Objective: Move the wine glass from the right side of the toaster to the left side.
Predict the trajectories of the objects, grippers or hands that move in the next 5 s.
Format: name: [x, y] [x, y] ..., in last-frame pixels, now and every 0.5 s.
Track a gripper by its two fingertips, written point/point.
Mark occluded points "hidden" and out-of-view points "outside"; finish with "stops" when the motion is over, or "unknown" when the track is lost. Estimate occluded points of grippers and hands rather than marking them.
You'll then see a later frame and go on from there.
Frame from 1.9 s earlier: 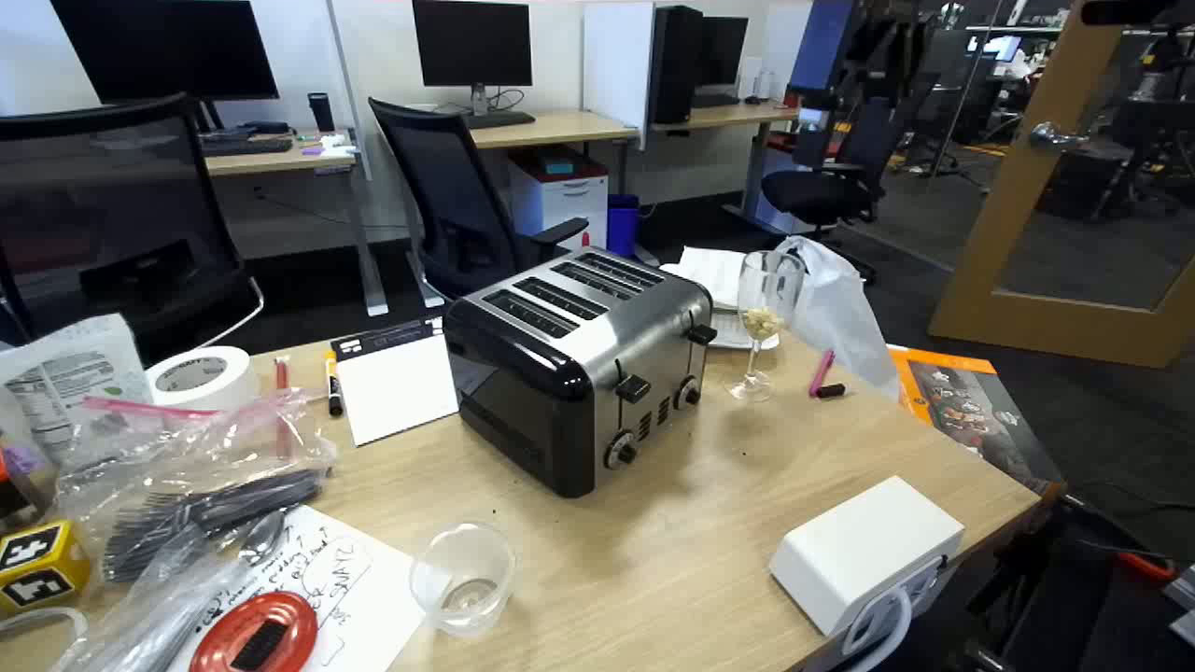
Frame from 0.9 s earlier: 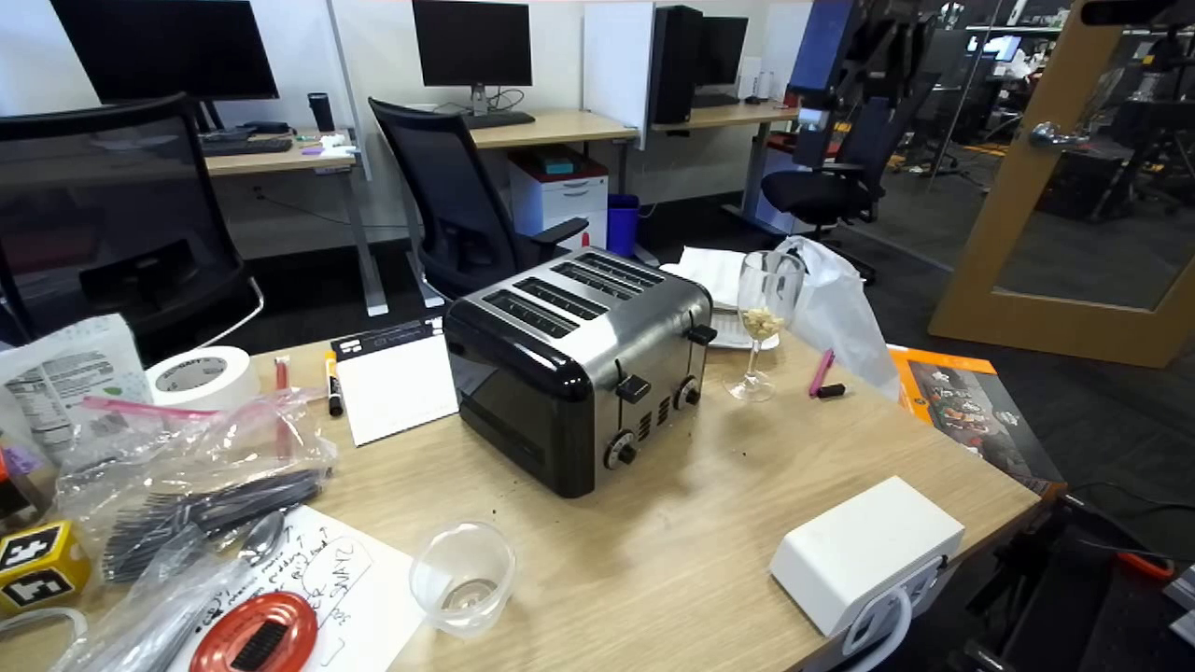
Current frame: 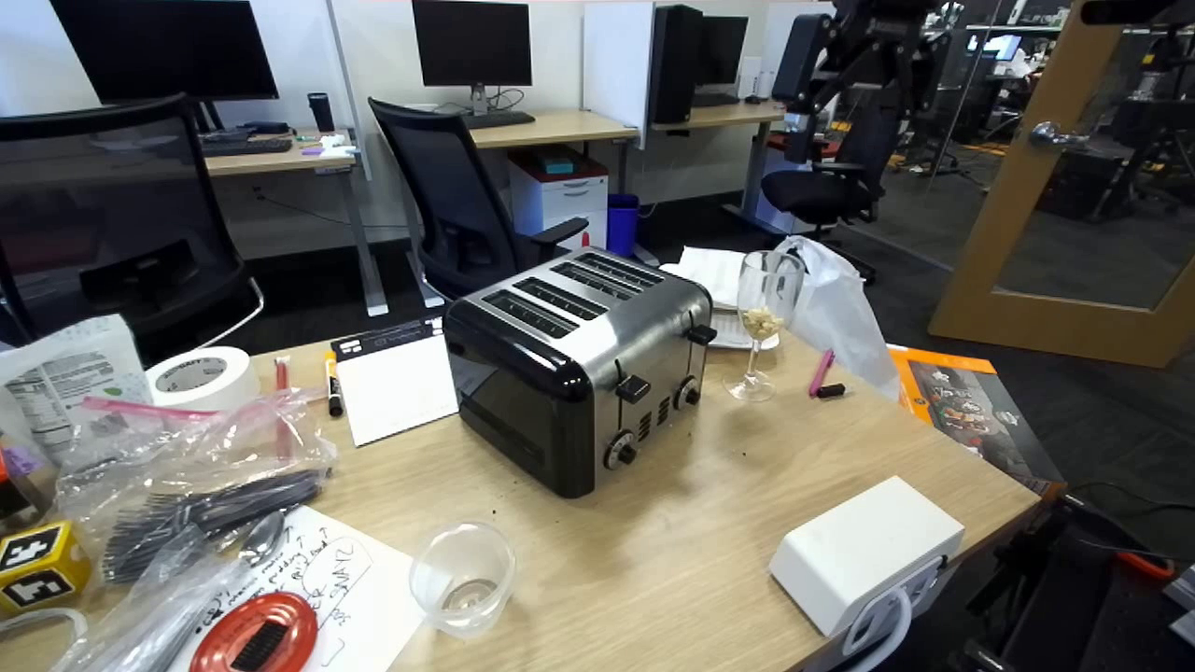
wine glass with nuts: [766, 317] [766, 317] [766, 317] [766, 317] [766, 317] [766, 317] [766, 317] [766, 317] [766, 312] [767, 304] [783, 278]
black two-finger gripper: [792, 133]/[907, 146] [766, 169]/[884, 184] [769, 188]/[875, 203] [754, 227]/[853, 237] [754, 235]/[837, 249] [773, 254]/[845, 271] [778, 279]/[835, 295] [787, 294]/[819, 304] [789, 288]/[809, 294] [792, 280]/[804, 282] [821, 255]/[832, 257]

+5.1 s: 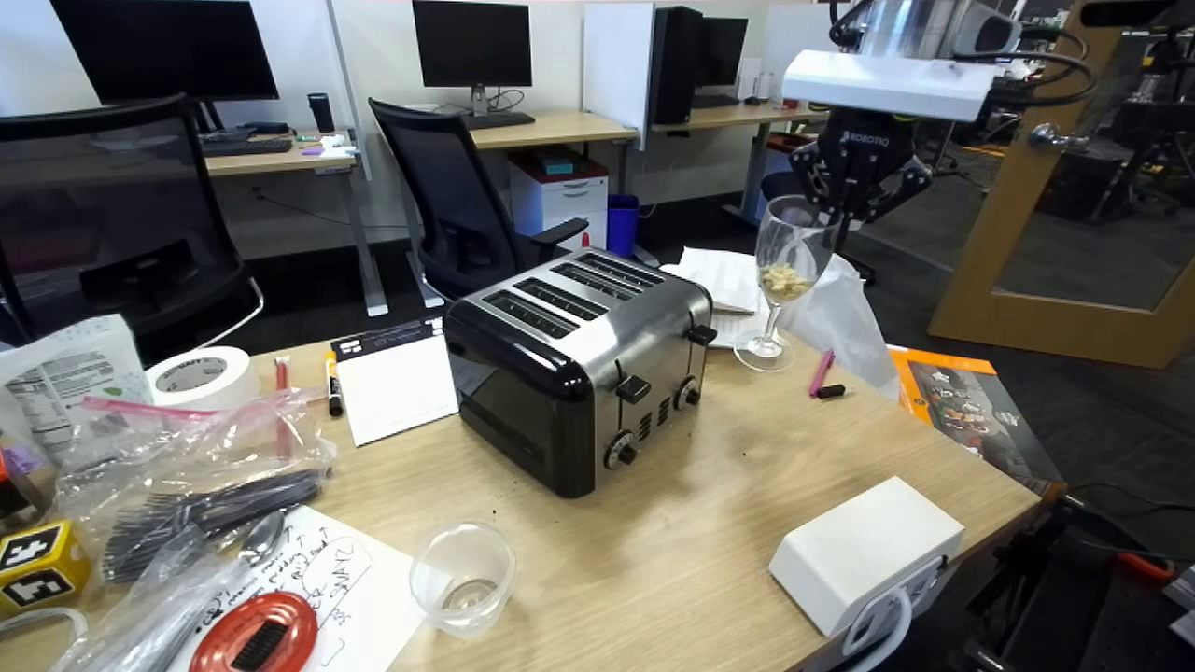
wine glass with nuts: [786, 273] [784, 267] [753, 277] [715, 251] [676, 219] [544, 163] [385, 222] [339, 302] [352, 384] [361, 443] [380, 449]
black two-finger gripper: [827, 248]/[838, 250] [839, 232]/[851, 234] [819, 220]/[832, 224] [784, 182]/[800, 187] [748, 140]/[766, 145] [601, 84]/[623, 86] [433, 147]/[454, 147] [371, 248]/[388, 249] [373, 341]/[389, 336] [383, 396]/[402, 388] [386, 405]/[426, 385]

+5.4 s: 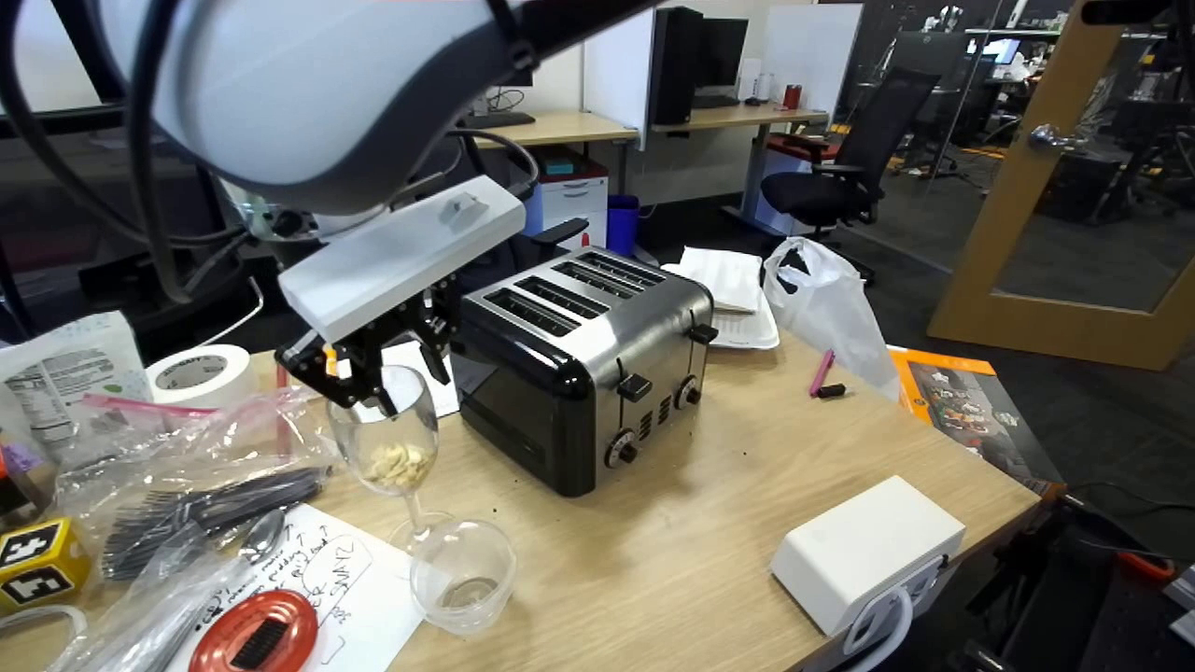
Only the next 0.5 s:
black two-finger gripper: [388, 413]/[444, 383] [339, 335]/[452, 286]

